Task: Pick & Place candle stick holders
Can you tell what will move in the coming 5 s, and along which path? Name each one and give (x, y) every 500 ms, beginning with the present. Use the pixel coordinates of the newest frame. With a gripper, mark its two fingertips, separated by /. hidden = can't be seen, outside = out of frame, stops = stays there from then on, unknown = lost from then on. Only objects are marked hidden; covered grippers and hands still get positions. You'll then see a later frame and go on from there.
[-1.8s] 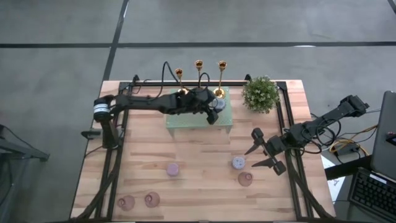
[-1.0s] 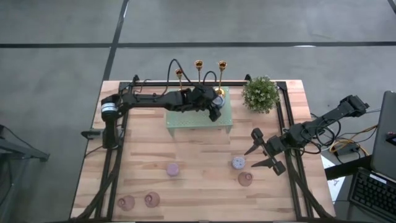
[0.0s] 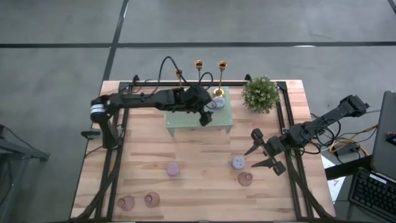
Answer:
pink patterned candle tin: (173, 169) (173, 169) hidden hidden hidden hidden hidden (190, 164) (196, 134) (201, 111) (202, 108)
robot's left gripper: (207, 100)/(213, 112) (185, 138)/(185, 153) (170, 154)/(172, 168) (171, 164)/(172, 177) (172, 165)/(173, 178) (172, 165)/(173, 177) (178, 163)/(178, 175) (187, 160)/(186, 172) (197, 132)/(197, 145) (193, 99)/(199, 109) (196, 101)/(201, 111)

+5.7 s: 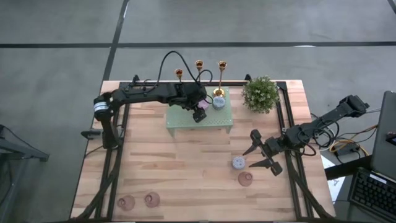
robot's left gripper: (197, 101)/(203, 111) (197, 102)/(202, 113) (195, 101)/(202, 114) (214, 126)/(214, 143) (228, 144)/(225, 161) (238, 151)/(235, 167) (240, 157)/(237, 172) stops

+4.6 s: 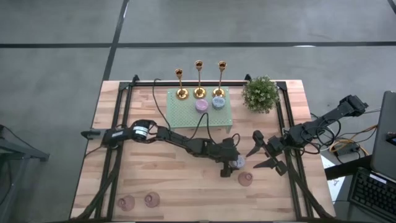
lavender patterned candle tin: (238, 162) (238, 162) (238, 162) (237, 163) (234, 167) (227, 168) (217, 155) (197, 128) (186, 107) (187, 103) (187, 103)
robot's left gripper: (240, 154)/(239, 169) (238, 156)/(237, 170) (241, 156)/(240, 170) (241, 157)/(240, 170) (237, 161)/(235, 173) (232, 164)/(228, 176) (224, 153)/(221, 166) (200, 124)/(202, 138) (181, 98)/(189, 108) (185, 98)/(193, 107) (184, 97)/(193, 106)

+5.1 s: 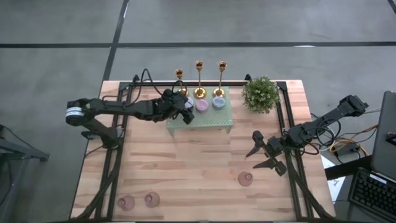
robot's left gripper: (184, 97)/(193, 106) (183, 98)/(193, 109) (185, 96)/(195, 107) (186, 98)/(194, 111) (186, 109)/(188, 114) (190, 128)/(190, 128) (174, 132)/(174, 133) (164, 134)/(164, 134) (156, 134)/(156, 134) (155, 138)/(155, 139) (156, 139)/(156, 139)
robot's right gripper: (252, 167)/(246, 157) (252, 167)/(246, 157) (252, 167)/(246, 157) (252, 167)/(246, 157) (252, 167)/(246, 157) (252, 167)/(246, 158) (252, 167)/(246, 158) (252, 167)/(245, 158) (244, 167)/(239, 158) (242, 169)/(238, 159) (239, 169)/(235, 160)

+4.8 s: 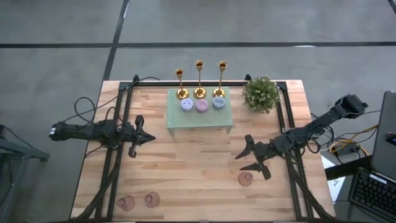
pink glass candle holder: (245, 179) (245, 179) (245, 179) (245, 179) (245, 179) (245, 179) (245, 179) (245, 179) (244, 179) (242, 175) (234, 158)
robot's right gripper: (239, 169)/(235, 159) (239, 170)/(235, 160) (239, 169)/(235, 159) (239, 169)/(235, 159) (244, 173)/(240, 163) (248, 186)/(246, 175) (251, 187)/(250, 178) (250, 185)/(249, 178) (249, 181)/(248, 180) (246, 178)/(246, 177) (235, 161)/(235, 161)

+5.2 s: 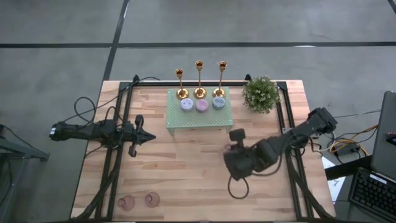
pink glass candle holder: (230, 151) (225, 128) (222, 116) (221, 115) stops
robot's right gripper: (230, 151)/(230, 151) (225, 127)/(224, 126) (225, 114)/(225, 114) (224, 112)/(224, 112) (223, 112)/(223, 111) (222, 112)/(222, 111) (222, 111)/(222, 110) (221, 111)/(221, 107) (218, 118)/(218, 113) (218, 147)/(218, 147) (224, 166)/(224, 166)

